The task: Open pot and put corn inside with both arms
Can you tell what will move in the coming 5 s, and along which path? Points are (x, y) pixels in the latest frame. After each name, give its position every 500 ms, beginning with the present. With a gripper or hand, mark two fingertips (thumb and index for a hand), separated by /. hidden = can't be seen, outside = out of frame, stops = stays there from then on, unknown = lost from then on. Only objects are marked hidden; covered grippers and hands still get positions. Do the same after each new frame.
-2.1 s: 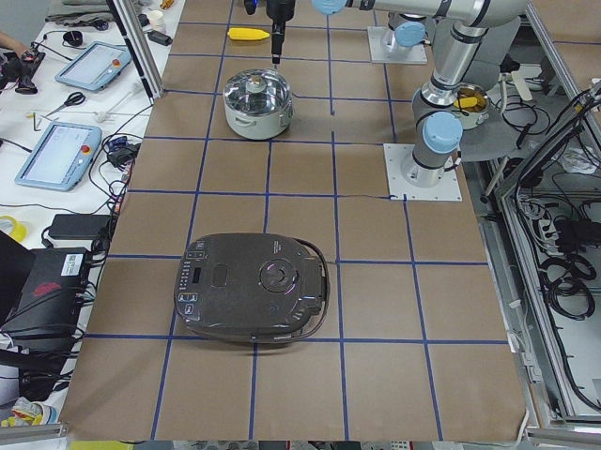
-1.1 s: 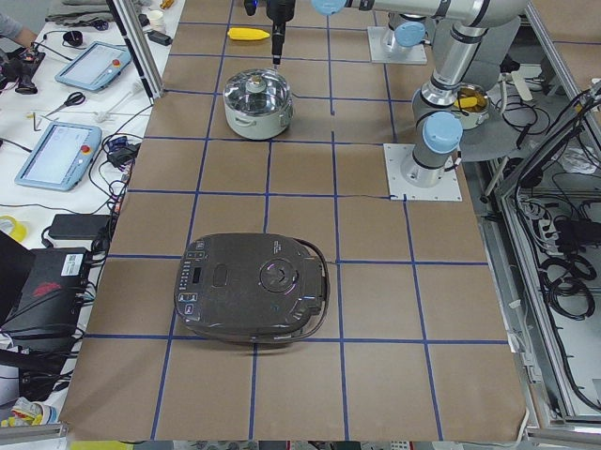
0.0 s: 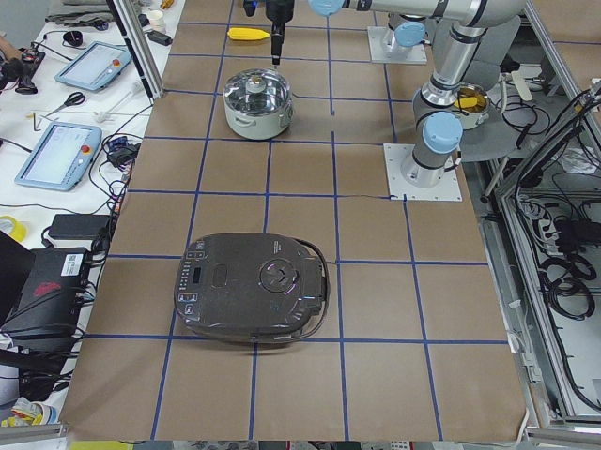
glass pot lid: (256, 91) (256, 91) (256, 91) (256, 91) (256, 91) (256, 91) (256, 91) (256, 91) (256, 90) (256, 89) (252, 105)
right gripper: (276, 66)/(276, 60) (275, 66)/(275, 60) (273, 66)/(273, 60) (271, 67)/(271, 61) (258, 75)/(258, 68) (253, 82)/(253, 75) (252, 88)/(252, 80) (252, 89)/(252, 81) (253, 88)/(253, 82) (254, 86)/(254, 82) (249, 103)/(249, 98)
human hand: (16, 64)/(22, 62) (16, 63)/(22, 61) (16, 63)/(22, 60) (17, 63)/(23, 60) (17, 62)/(23, 59) (23, 57)/(29, 55) (27, 53)/(34, 51) stops

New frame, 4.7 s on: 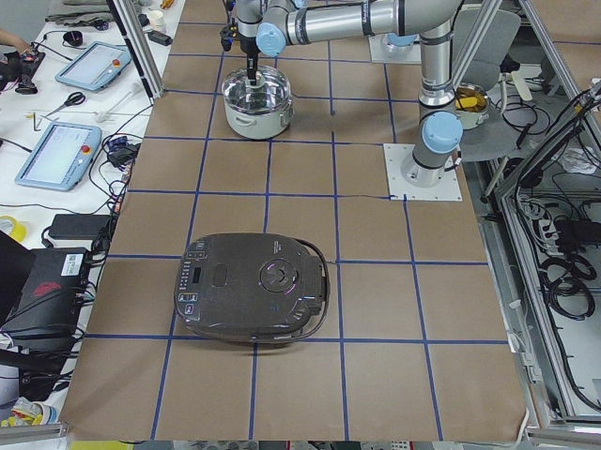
glass pot lid: (255, 87) (251, 116) (246, 145) (246, 171) (251, 193) (255, 203) (257, 202) (260, 199) stops
yellow corn cob: hidden hidden (241, 30) (244, 43) (249, 68) (252, 82) (254, 89) (256, 97) (257, 103) stops
right gripper: (253, 84)/(253, 80) (247, 114)/(247, 109) (241, 144)/(241, 139) (242, 170)/(242, 164) (247, 192)/(247, 186) (251, 202)/(251, 196) (253, 201)/(253, 195) (256, 199)/(256, 191) (257, 189)/(257, 180) (251, 160)/(251, 151) (253, 127)/(253, 119)
left gripper: outside outside (243, 37)/(244, 30) (246, 49)/(247, 43) (253, 74)/(253, 68) (256, 88)/(256, 82) (255, 80)/(256, 73) (252, 54)/(252, 48) (249, 36)/(250, 29) outside outside

